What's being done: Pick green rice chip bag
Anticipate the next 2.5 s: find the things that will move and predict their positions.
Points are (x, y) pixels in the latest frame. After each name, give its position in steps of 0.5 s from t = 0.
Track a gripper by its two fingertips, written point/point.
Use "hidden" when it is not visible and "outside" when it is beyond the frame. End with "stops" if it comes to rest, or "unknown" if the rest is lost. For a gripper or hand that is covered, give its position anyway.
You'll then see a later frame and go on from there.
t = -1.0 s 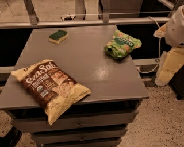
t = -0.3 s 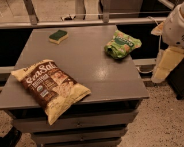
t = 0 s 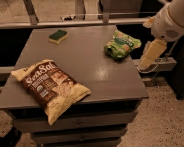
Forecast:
robot gripper: (144, 66)/(141, 68) (127, 54)/(124, 56) (114, 51)/(114, 50) (107, 52)/(109, 48) (106, 51)/(109, 47) (110, 44)/(111, 41)

